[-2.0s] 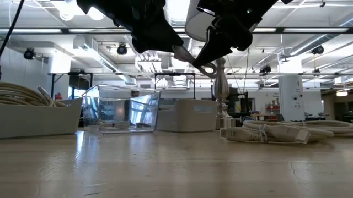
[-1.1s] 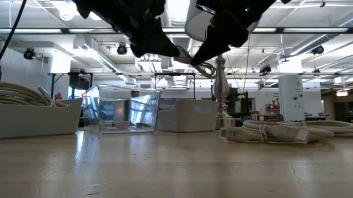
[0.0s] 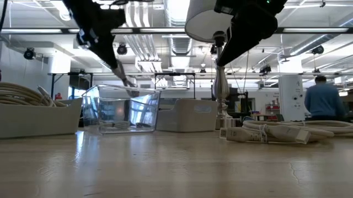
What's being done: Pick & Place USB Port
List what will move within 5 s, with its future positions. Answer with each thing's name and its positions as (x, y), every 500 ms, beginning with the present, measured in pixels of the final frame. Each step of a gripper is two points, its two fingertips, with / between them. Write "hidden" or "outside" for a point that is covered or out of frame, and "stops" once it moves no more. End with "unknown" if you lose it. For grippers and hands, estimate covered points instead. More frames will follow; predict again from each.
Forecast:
small grey bundled USB cable: (125, 79) (122, 102) (121, 112) (119, 118) (118, 125) stops
small grey bundled USB cable: hidden hidden hidden hidden hidden hidden hidden hidden hidden (310, 80) (241, 31)
robot's left gripper: (115, 65)/(115, 65) (116, 93)/(117, 93) (113, 101)/(116, 102) (111, 93)/(115, 95) (122, 83)/(125, 84) (124, 81)/(127, 82) (137, 76)/(140, 76) (138, 76)/(141, 76) (138, 76)/(141, 76) (148, 71)/(151, 69) (175, 47)/(176, 42)
robot's right gripper: (219, 65)/(218, 65) (219, 64)/(218, 64) (219, 64)/(218, 64) (220, 64)/(220, 66) (263, 76)/(264, 82) (339, 93)/(345, 100) outside outside outside (302, 83)/(302, 83) (234, 22)/(234, 22)

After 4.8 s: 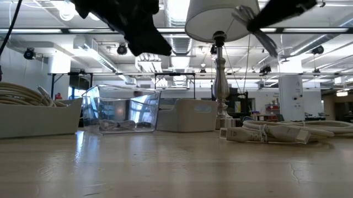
small grey bundled USB cable: (255, 30) (218, 29) (180, 21) (180, 24) (182, 24) (184, 26) (183, 36) (165, 50) (127, 73) (125, 105) (128, 117)
robot's left gripper: (169, 53)/(170, 48) (174, 48)/(175, 43) (175, 42)/(177, 35) (178, 31)/(179, 23) (186, 41)/(188, 34) (189, 37)/(190, 34) (189, 49)/(189, 49) (167, 58)/(167, 58) (119, 83)/(119, 83) (116, 112)/(117, 112) (116, 118)/(118, 118)
robot's right gripper: (248, 29)/(248, 29) (215, 34)/(215, 34) (178, 22)/(178, 23) (176, 21)/(176, 22) (176, 21)/(176, 21) (176, 23)/(177, 24) (178, 28)/(180, 31) (202, 20)/(202, 25) (204, 26)/(204, 30) stops

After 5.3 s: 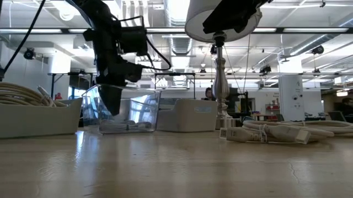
white coiled cable with large plugs: (276, 132) (276, 132) (276, 132) (276, 132) (276, 133) (276, 133) (271, 129) (240, 105) (221, 90) (220, 86) (217, 81)
robot's left gripper: (114, 113)/(116, 112) (126, 76)/(127, 74) (142, 63)/(143, 61) (153, 66)/(154, 64) (156, 64)/(158, 62) (156, 64)/(157, 62) (157, 63)/(159, 61) (169, 66)/(172, 63) (182, 69)/(184, 64) (183, 76)/(188, 64) (193, 63)/(196, 48)
robot's right gripper: (204, 27)/(205, 31) (231, 59)/(232, 63) (251, 90)/(251, 91) (267, 112)/(267, 112) (272, 129)/(271, 129) (270, 132)/(268, 130) (261, 135)/(261, 135) (219, 86)/(219, 86) (209, 70)/(209, 70) (205, 62)/(205, 62) (205, 63)/(205, 63)

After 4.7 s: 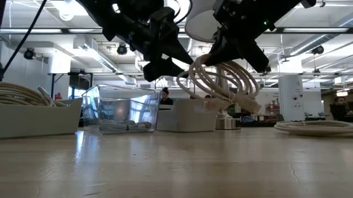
white coiled cable with large plugs: (219, 84) (215, 80) (208, 82) (203, 85) (197, 78) (191, 71) (180, 73) (170, 93) (172, 104) (175, 109) (175, 110)
grey plastic bin with handle slot: (185, 115) (185, 115) (185, 115) (184, 115) (178, 115) (171, 115) stops
robot's left gripper: (186, 75)/(191, 62) (195, 62)/(198, 47) (195, 61)/(197, 55) (196, 59)/(197, 57) (201, 42)/(202, 40) (191, 49)/(192, 47) (172, 56)/(173, 55) (161, 74)/(163, 74) (171, 91)/(175, 90) (180, 91)/(186, 87) (181, 76)/(187, 73)
robot's right gripper: (205, 63)/(205, 63) (205, 62)/(205, 62) (203, 60)/(203, 59) (205, 38)/(205, 37) (240, 37)/(241, 37) (242, 40)/(242, 39) (241, 40)/(242, 39) (241, 39)/(241, 38) (241, 39)/(241, 38) (241, 39)/(241, 39) (242, 43)/(242, 42)

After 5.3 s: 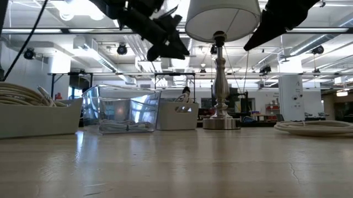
white coiled cable: (316, 128) (316, 128) (315, 128) (314, 128) (309, 128) (283, 108) (262, 88) (258, 84) (254, 79) (253, 78) (249, 75)
robot's left gripper: (183, 58)/(187, 54) (183, 51)/(185, 46) (182, 54)/(185, 49) (182, 53)/(185, 48) (182, 53)/(185, 48) (187, 48)/(188, 42) (196, 21)/(191, 17) (214, 46)/(209, 52) (224, 56)/(221, 68) (227, 48)/(224, 59) (227, 46)/(225, 57)
robot's right gripper: (245, 49)/(245, 49) (263, 78)/(264, 79) (300, 126)/(304, 126) (295, 130)/(297, 131) (302, 140)/(302, 140) (268, 97)/(268, 97) (256, 80)/(256, 81) (248, 70)/(248, 71) (249, 67)/(248, 68) (249, 67)/(249, 68) (246, 58)/(246, 60)

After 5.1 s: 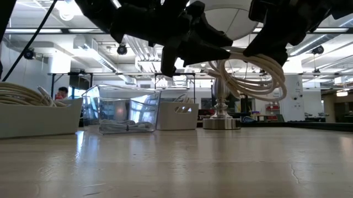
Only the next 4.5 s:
white coiled cable: (248, 74) (245, 72) (241, 70) (235, 73) (229, 75) (211, 65) (190, 52) (168, 66) (159, 91) (170, 103)
robot's left gripper: (228, 45)/(226, 55) (230, 42)/(228, 50) (230, 42)/(228, 52) (229, 47)/(228, 51) (227, 53)/(226, 56) (207, 59)/(208, 60) (190, 30)/(190, 30) (164, 46)/(164, 47) (158, 69)/(159, 69) (174, 81)/(178, 83)
robot's right gripper: (245, 56)/(244, 57) (241, 47)/(241, 49) (237, 42)/(237, 43) (237, 41)/(236, 43) (233, 41)/(231, 47) (231, 49)/(230, 53) (235, 59)/(235, 62) stops

